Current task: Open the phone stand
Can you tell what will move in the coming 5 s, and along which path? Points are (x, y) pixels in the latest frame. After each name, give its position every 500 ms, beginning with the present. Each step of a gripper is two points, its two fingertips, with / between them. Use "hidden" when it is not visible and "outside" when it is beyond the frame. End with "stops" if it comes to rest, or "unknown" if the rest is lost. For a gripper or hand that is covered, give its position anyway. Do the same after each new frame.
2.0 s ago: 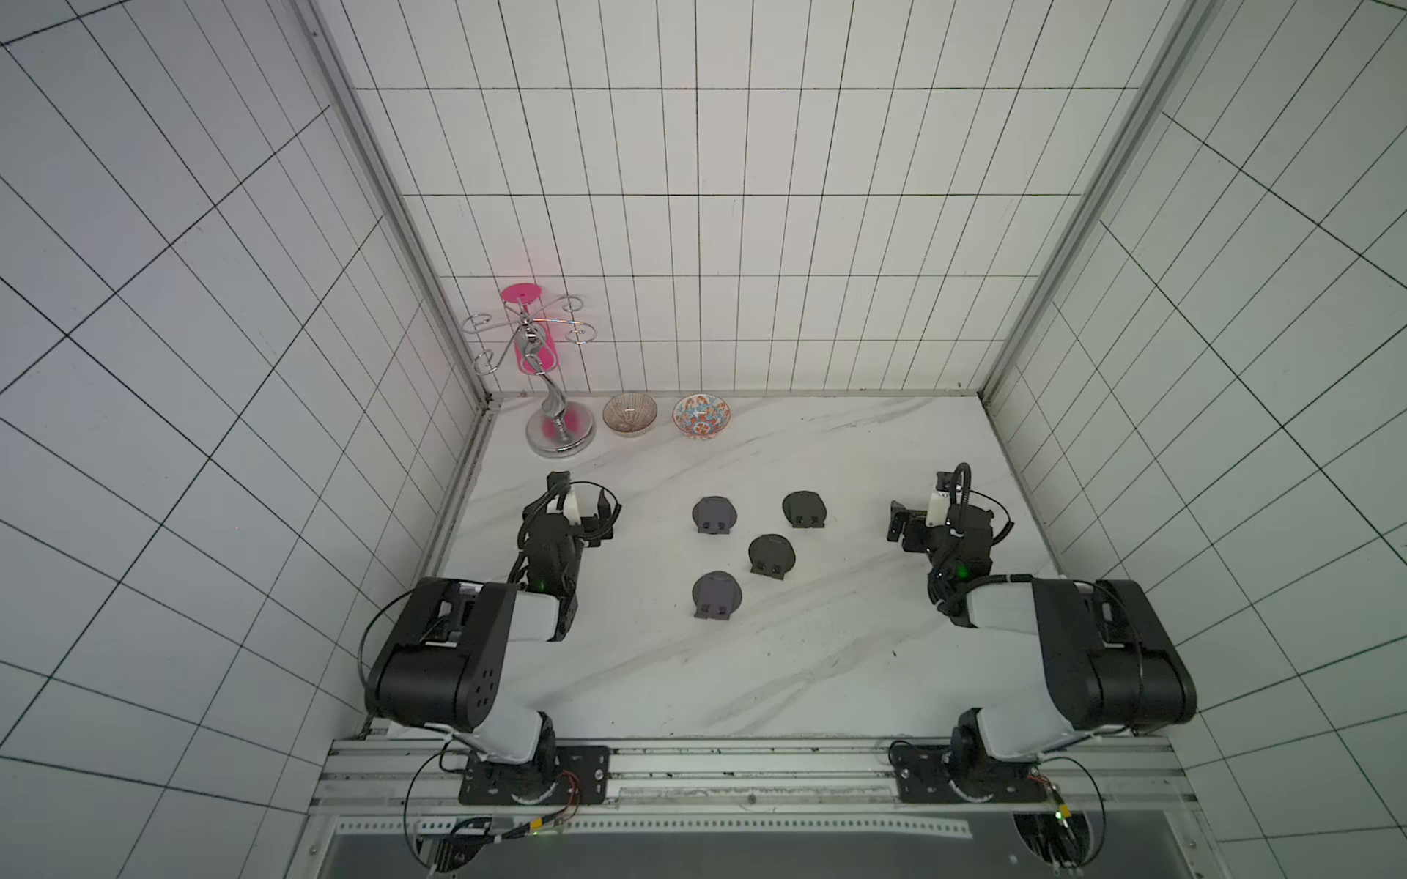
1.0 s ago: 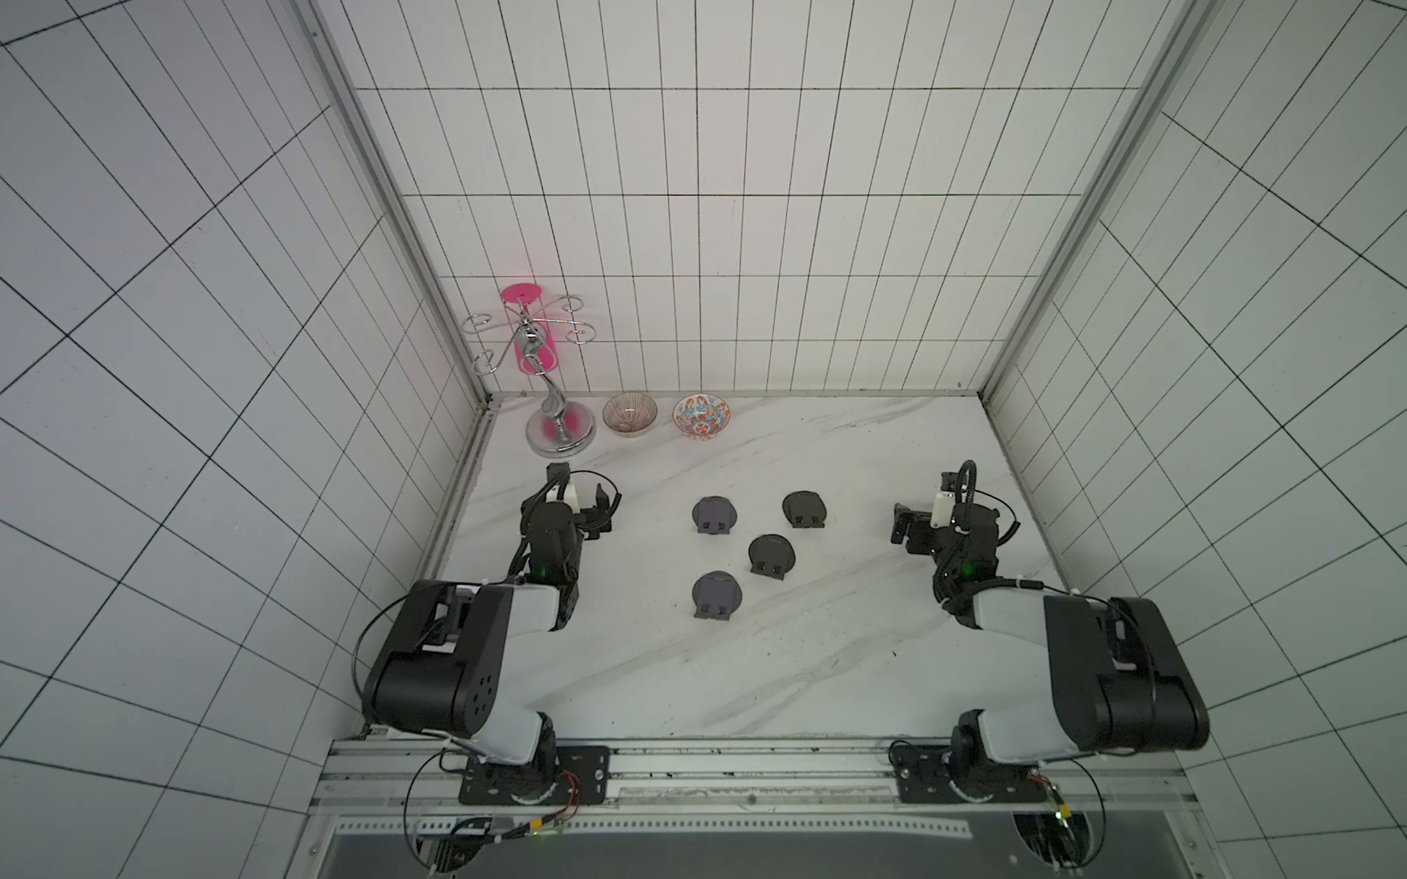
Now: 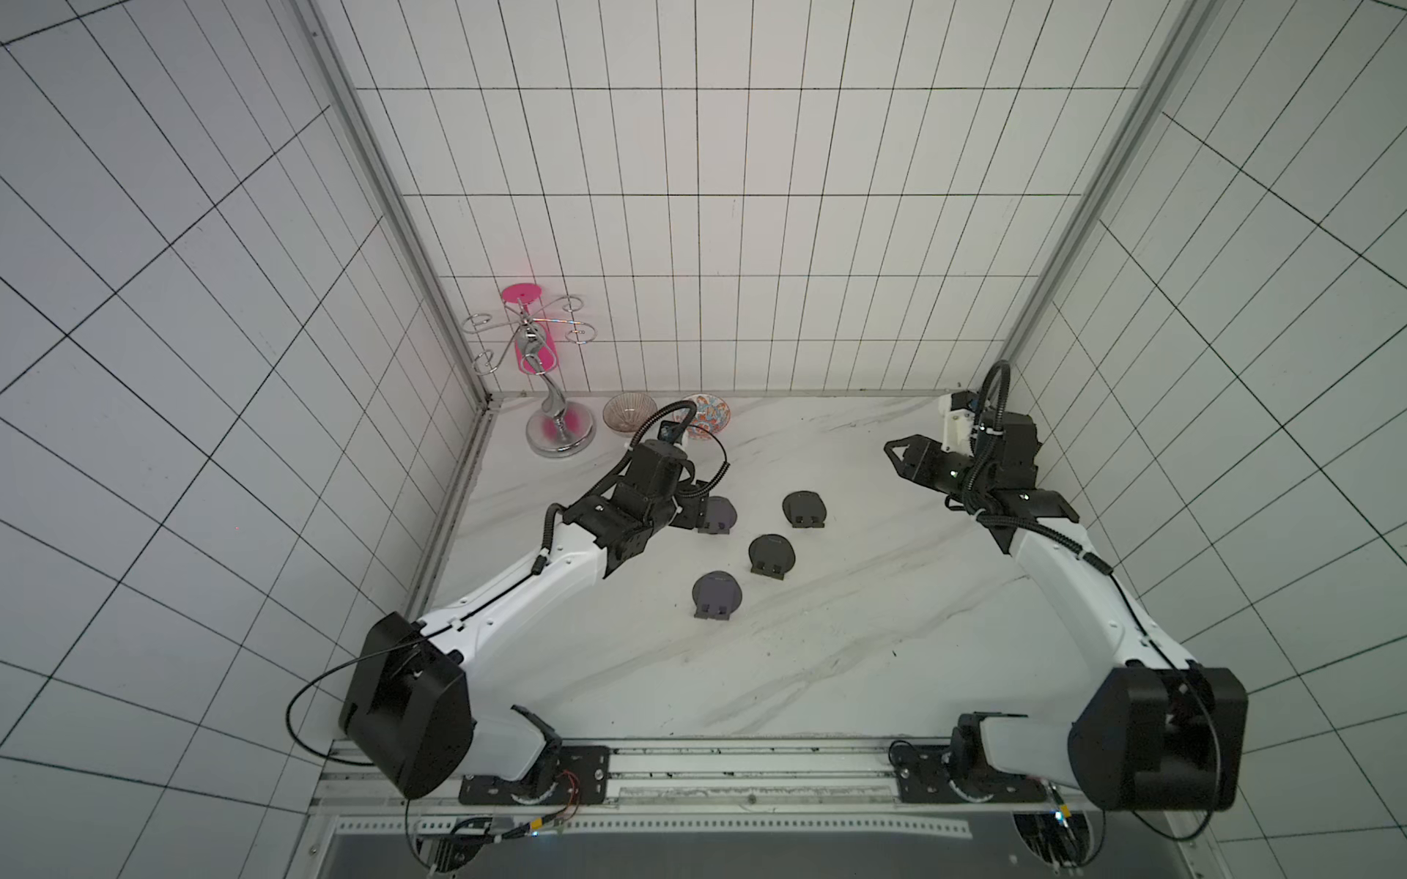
dark grey folding phone stand: (772, 556) (772, 556) (772, 556) (772, 556) (772, 556) (772, 556) (769, 555) (766, 546) (776, 492) (783, 486) (772, 490)
robot's left gripper: (662, 484)/(704, 490) (690, 538)/(720, 543) (723, 542)/(739, 544) (739, 541)/(754, 543) (750, 546)/(763, 547) (751, 552)/(764, 554) (754, 548)/(767, 550) (730, 524)/(745, 523) (709, 502)/(725, 498) (728, 496)/(739, 495) (745, 501)/(751, 501)
robot's right gripper: (887, 447)/(904, 454) (809, 499)/(827, 508) (786, 535)/(798, 545) (781, 537)/(793, 548) (777, 537)/(787, 547) (772, 533)/(781, 543) (772, 541)/(772, 542) (768, 539)/(768, 539) (781, 473)/(781, 474) stops

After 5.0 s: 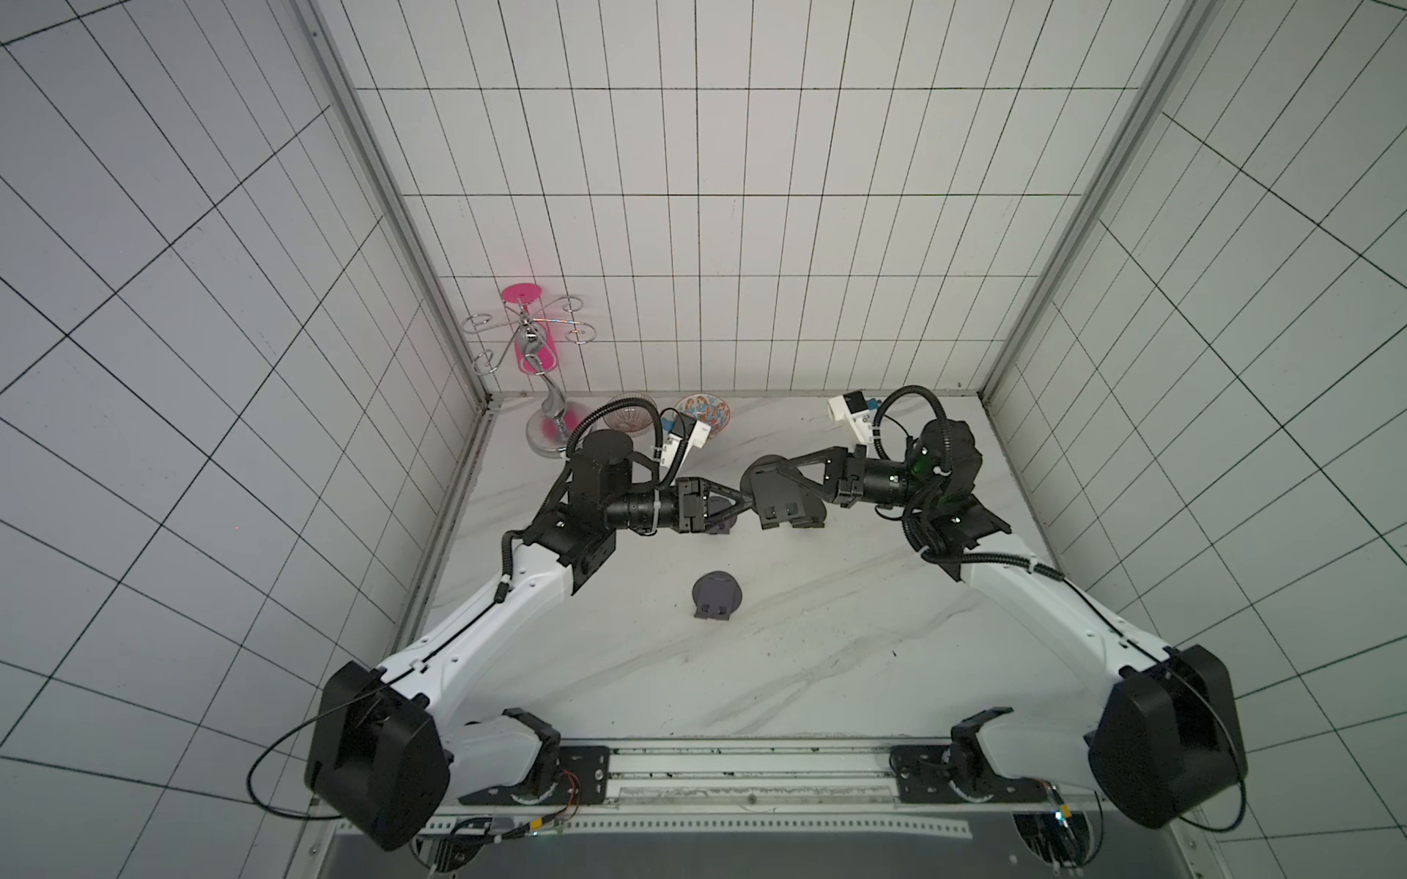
dark grey folding phone stand: (772, 490) (763, 490) (759, 483) (759, 476) (763, 483) (768, 503) (769, 534) (774, 530) (791, 549) stops
robot's left gripper: (745, 501)/(751, 501) (749, 501)/(753, 501) (751, 498)/(751, 498) (755, 494)/(755, 494) (759, 509)/(759, 509) (769, 531)/(769, 531) (764, 563)/(764, 563) (768, 561)/(768, 560) (781, 579)/(781, 579) stops
robot's right gripper: (778, 468)/(778, 468) (767, 470)/(767, 470) (761, 463)/(761, 464) (757, 449)/(757, 449) (755, 449)/(756, 450) (769, 455)/(769, 455) (799, 443)/(795, 445) (823, 457)/(818, 464) (806, 490)/(797, 487) (798, 500)/(794, 499) (788, 534)/(787, 531)

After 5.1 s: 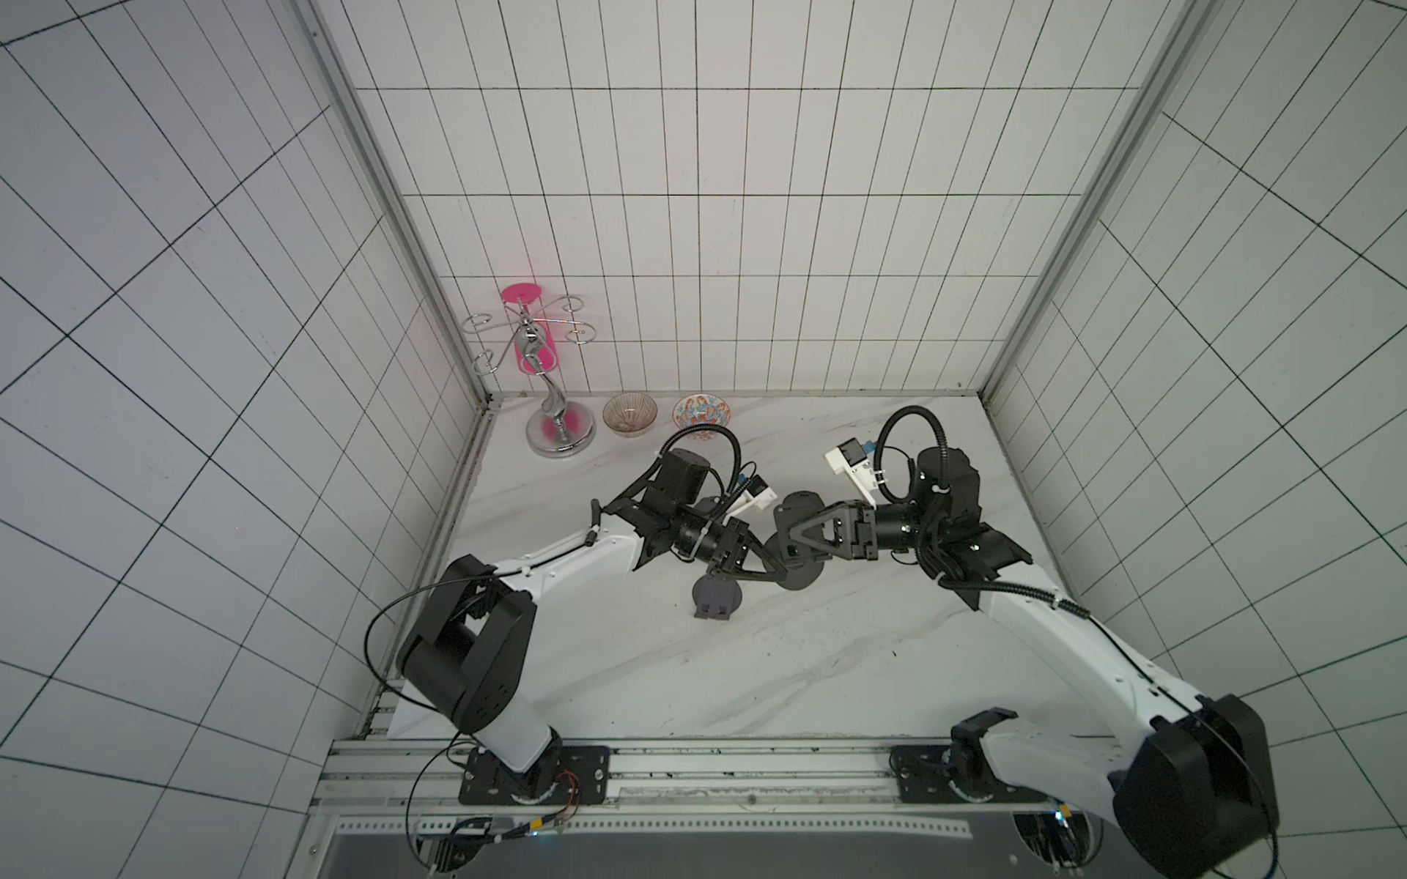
dark grey folding phone stand: (796, 547) (806, 549) (815, 553) (814, 550) (831, 543) (851, 539) (870, 494) (875, 477) (862, 477) stops
robot's left gripper: (785, 576)/(785, 576) (791, 570)/(791, 570) (794, 567)/(794, 567) (791, 560)/(791, 560) (751, 501)/(758, 488) (743, 490)/(752, 482) (756, 501)/(766, 493) (758, 504)/(768, 494) (758, 502)/(769, 492) (756, 503)/(769, 493) (751, 513)/(768, 504)
robot's right gripper: (789, 534)/(788, 531) (799, 538)/(799, 537) (818, 543)/(819, 542) (815, 535)/(816, 534) (822, 531)/(823, 530) (840, 523)/(841, 522) (866, 472)/(867, 473) (878, 456)/(879, 456) (875, 452)/(881, 456) (902, 435)/(912, 441) (913, 441)/(928, 449)

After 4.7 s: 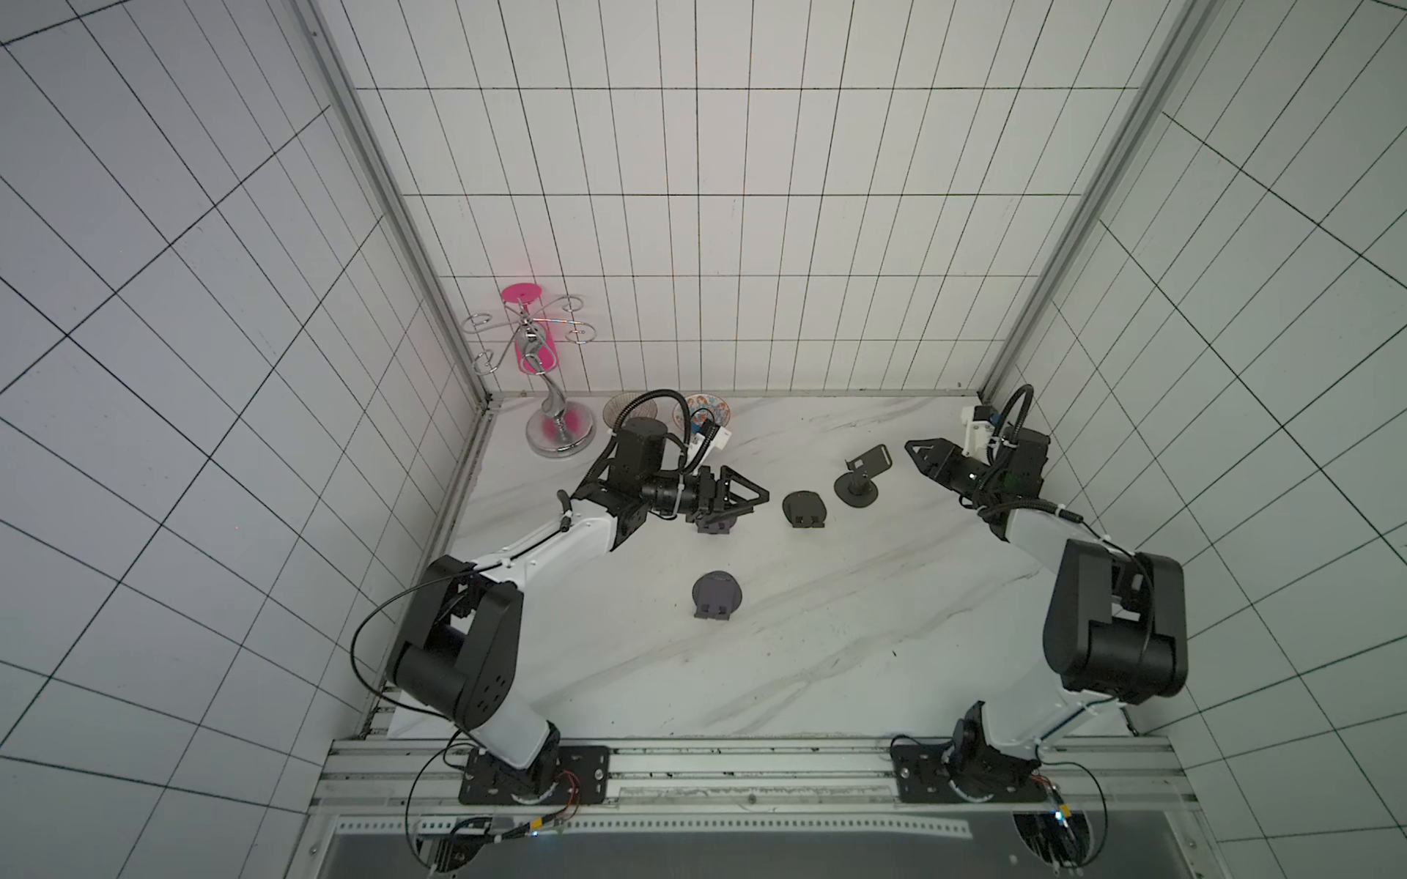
dark grey folding phone stand: (805, 510) (805, 510) (805, 510) (805, 510) (805, 510) (805, 510) (802, 509) (791, 507) (783, 505) (790, 482) (797, 459)
robot's left gripper: (754, 507)/(768, 497) (747, 519)/(767, 511) (721, 535)/(749, 533) (720, 541)/(747, 538) (715, 537)/(743, 533) (716, 534)/(744, 530) (717, 534)/(744, 530) (715, 533)/(741, 529) (712, 532)/(738, 527) (701, 522)/(720, 515) (710, 511)/(724, 506)
robot's right gripper: (909, 444)/(920, 451) (870, 447)/(892, 448) (793, 507)/(816, 507) (787, 497)/(815, 499) (790, 495)/(819, 497) (795, 493)/(823, 496) (790, 499)/(815, 503) (787, 497)/(797, 500) (785, 488)/(786, 489) (795, 475)/(796, 476) (801, 439)/(801, 439)

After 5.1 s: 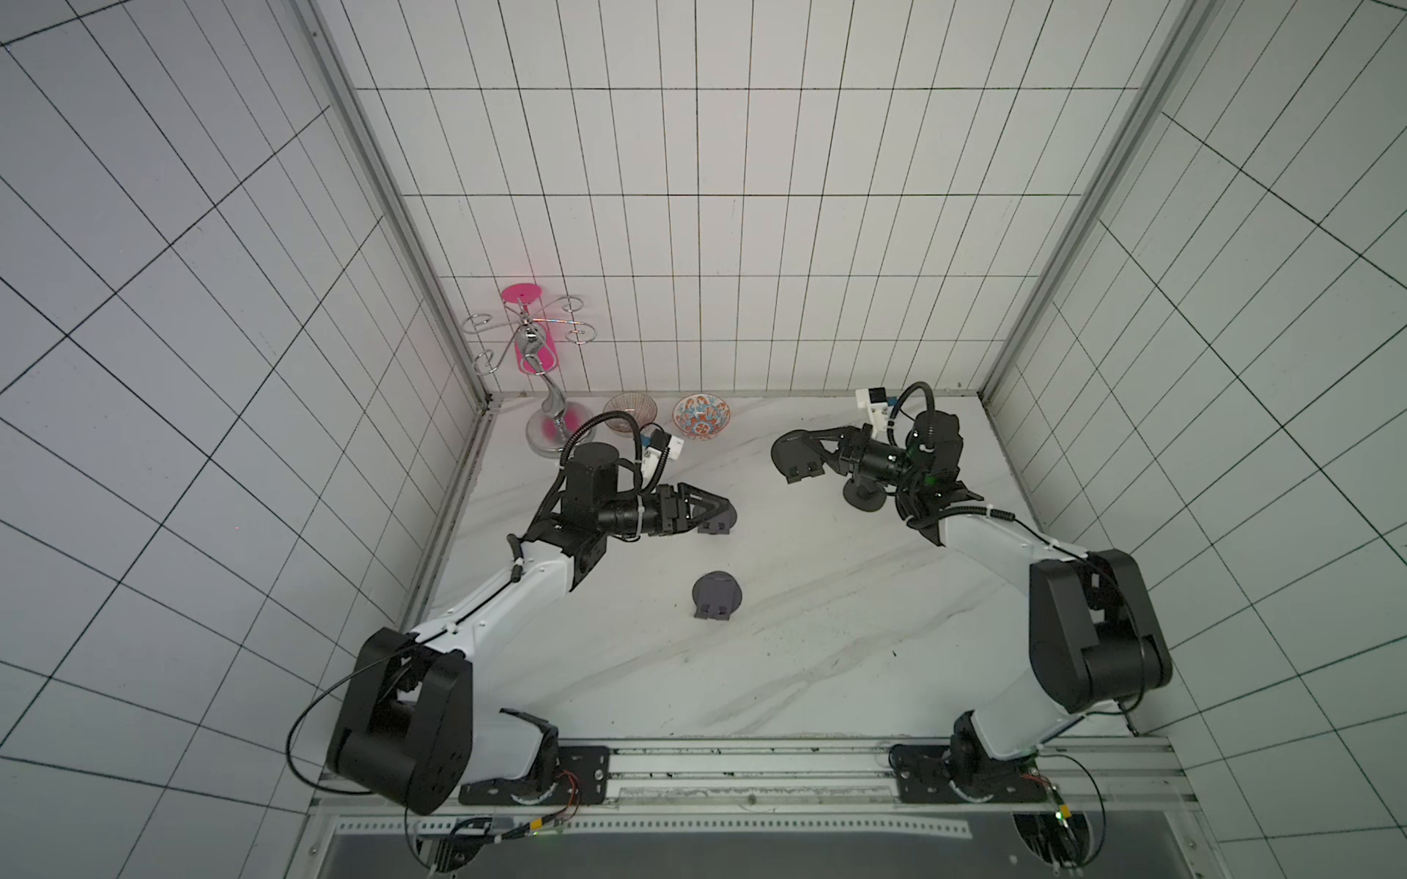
dark grey folding phone stand: (798, 457) (801, 456) (797, 457) (796, 458) (798, 456) (795, 456) (787, 462) (783, 463) (781, 478) (777, 488) (773, 493)
robot's left gripper: (716, 509)/(728, 505) (742, 479)/(749, 480) (762, 467)/(768, 471) (759, 466)/(766, 469) (753, 458)/(760, 460) (759, 458)/(766, 460) (770, 462)/(775, 463) (774, 466)/(774, 466) (771, 484)/(771, 484) (767, 494)/(767, 493) (761, 500)/(761, 499)
robot's right gripper: (802, 437)/(802, 437) (812, 423)/(811, 424) (798, 436)/(798, 437) (801, 433)/(801, 433) (807, 432)/(807, 433) (802, 432)/(802, 432) (791, 437)/(790, 437) (788, 439)/(788, 440) (784, 458)/(780, 462) (780, 477)/(780, 476) (772, 482)/(772, 482)

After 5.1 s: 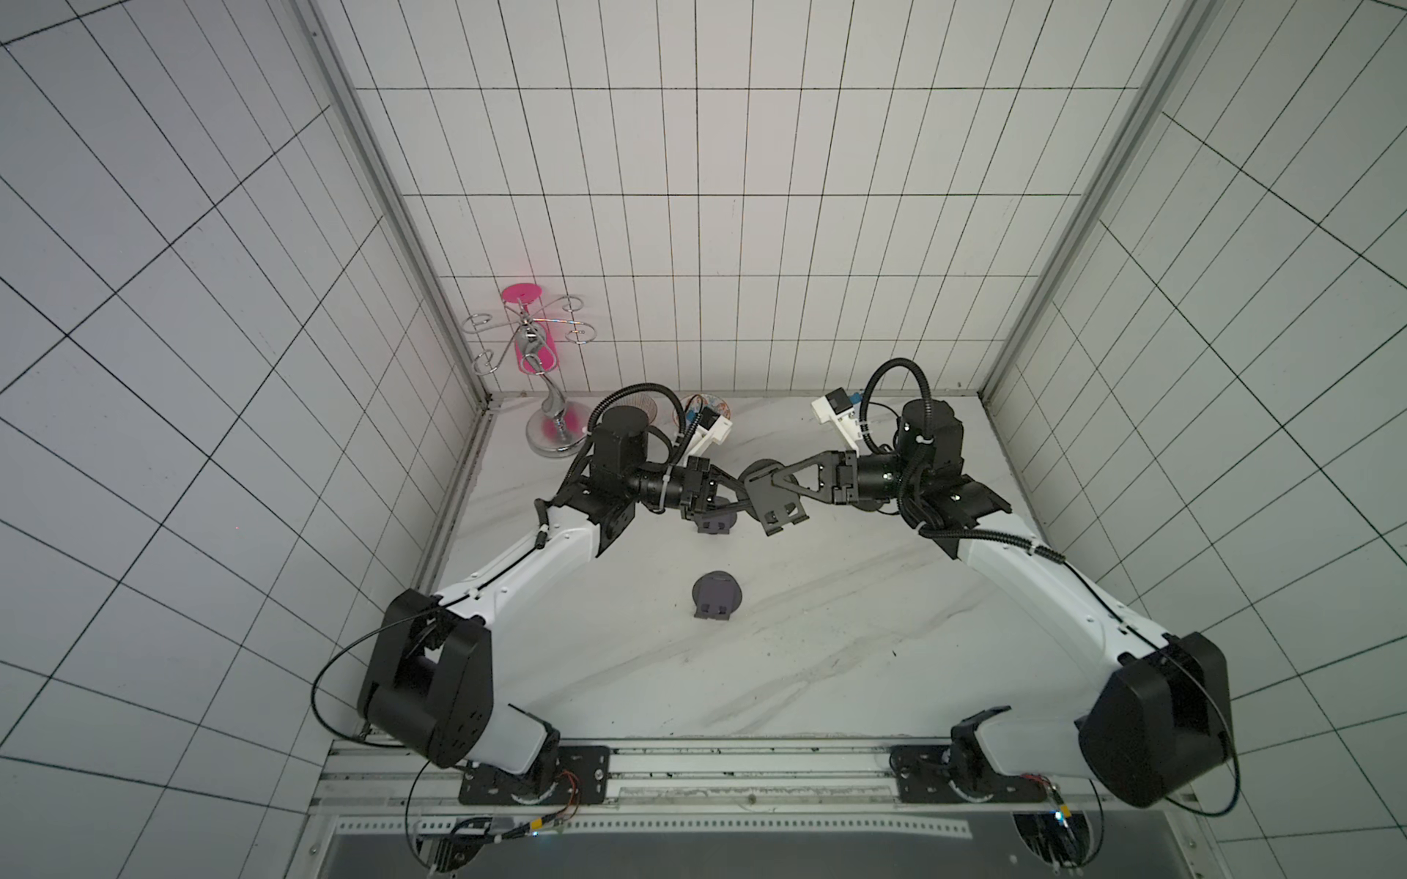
dark grey folding phone stand: (772, 494) (769, 486) (766, 477) (769, 479) (769, 472) (769, 453) (776, 439) (780, 439) (769, 442) (768, 439) (761, 450)
robot's left gripper: (761, 500)/(761, 500) (759, 494)/(759, 493) (756, 485)/(756, 484) (759, 492)/(759, 492) (764, 499)/(764, 499) (763, 487)/(765, 485) (744, 470)/(748, 463) (743, 440)/(747, 436) (752, 443)/(756, 441) (754, 436)/(754, 436) (742, 444)/(742, 444)
robot's right gripper: (771, 482)/(771, 482) (771, 471)/(771, 471) (768, 456)/(768, 456) (769, 454)/(768, 454) (769, 446)/(769, 446) (777, 428)/(776, 429) (789, 418)/(788, 418) (793, 418)/(792, 419) (780, 423)/(779, 423) (777, 421)/(776, 421) (769, 427)/(757, 434)

